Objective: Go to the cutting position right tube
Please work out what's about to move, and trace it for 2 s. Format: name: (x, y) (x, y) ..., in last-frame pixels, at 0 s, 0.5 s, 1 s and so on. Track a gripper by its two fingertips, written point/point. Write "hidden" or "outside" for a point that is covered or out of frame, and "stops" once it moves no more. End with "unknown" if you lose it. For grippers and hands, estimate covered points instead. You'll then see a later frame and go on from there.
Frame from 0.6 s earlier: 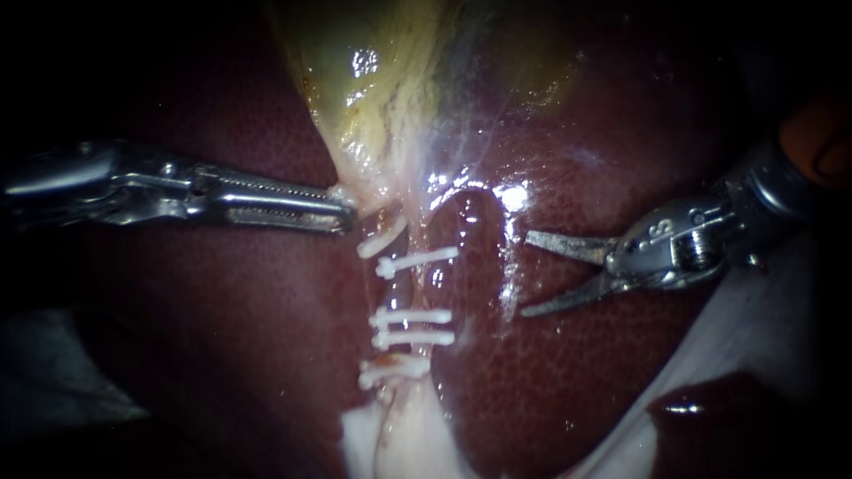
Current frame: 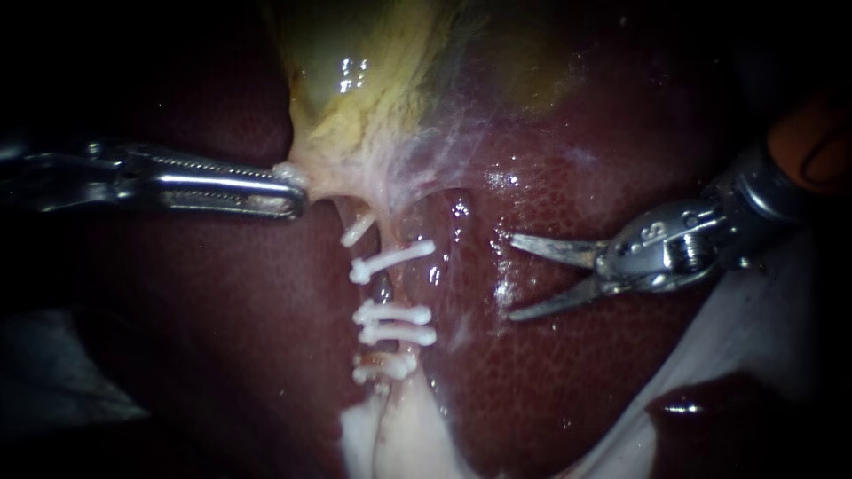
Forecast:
right gripper: (511, 241)/(507, 317) (472, 254)/(462, 320) (432, 267)/(416, 323) (390, 277)/(372, 327) (334, 278)/(333, 329)

